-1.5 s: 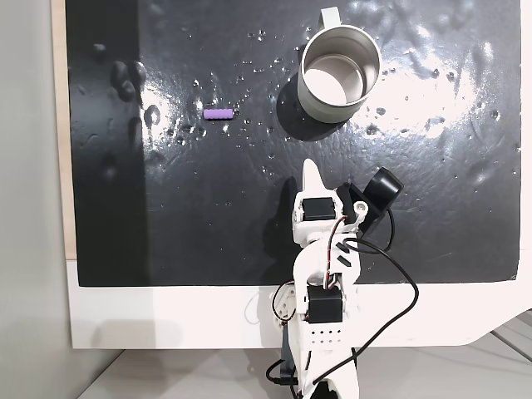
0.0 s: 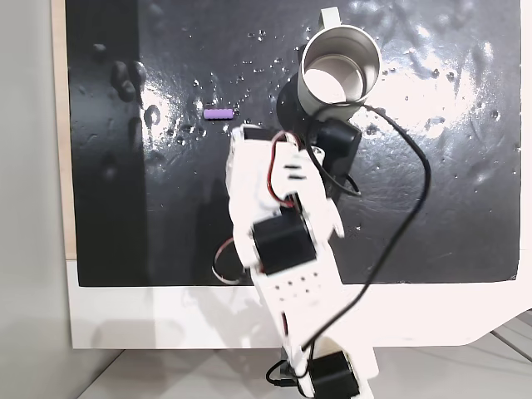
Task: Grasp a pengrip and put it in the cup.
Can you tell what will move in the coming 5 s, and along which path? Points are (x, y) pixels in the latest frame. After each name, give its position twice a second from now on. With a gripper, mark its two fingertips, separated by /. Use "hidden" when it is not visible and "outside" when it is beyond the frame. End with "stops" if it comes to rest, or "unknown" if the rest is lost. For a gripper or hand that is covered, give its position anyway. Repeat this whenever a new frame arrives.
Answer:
purple pen grip: (219, 114) hidden hidden hidden hidden hidden hidden hidden hidden (353, 45) hidden
gripper: (245, 137)/(245, 137) (220, 106)/(220, 106) (223, 120)/(230, 84) (213, 121)/(220, 82) (217, 125)/(223, 92) (218, 126)/(219, 118) (204, 105)/(204, 104) (204, 73)/(204, 71) (293, 65)/(294, 64) (355, 47)/(356, 46) (356, 48)/outside

